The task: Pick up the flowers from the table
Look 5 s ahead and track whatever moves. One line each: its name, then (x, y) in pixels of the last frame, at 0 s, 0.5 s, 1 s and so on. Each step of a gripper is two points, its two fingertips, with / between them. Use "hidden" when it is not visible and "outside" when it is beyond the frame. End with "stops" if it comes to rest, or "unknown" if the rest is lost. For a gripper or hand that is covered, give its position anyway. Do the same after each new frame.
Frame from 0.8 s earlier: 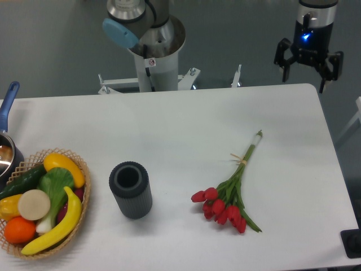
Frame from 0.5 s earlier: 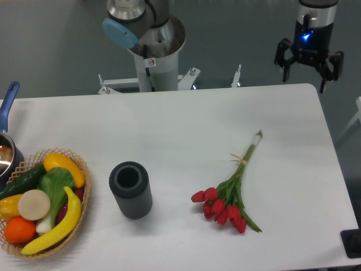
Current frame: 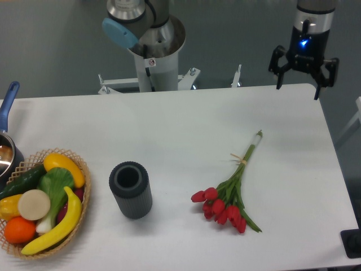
bouquet of red tulips: (231, 191) (231, 191) (231, 191) (231, 191) (231, 191) (231, 191) (231, 191) (230, 190) (227, 190) (228, 188) (237, 183)
gripper: (314, 97)/(280, 87) (306, 117)/(270, 109) (291, 151)/(256, 143) (279, 171)/(247, 162) (266, 179)/(235, 168) (257, 185)/(228, 174) (246, 187)/(220, 174) (240, 192)/(215, 179) (233, 192)/(218, 184) (231, 191)/(219, 185) (238, 189)/(227, 183)

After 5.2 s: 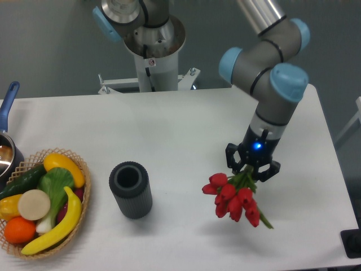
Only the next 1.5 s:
bouquet of red tulips: (243, 180) (267, 163) (288, 146) (305, 122)
gripper: (249, 185)/(236, 180) (270, 173)/(256, 168) (284, 162)/(269, 157) (303, 143)/(286, 138)

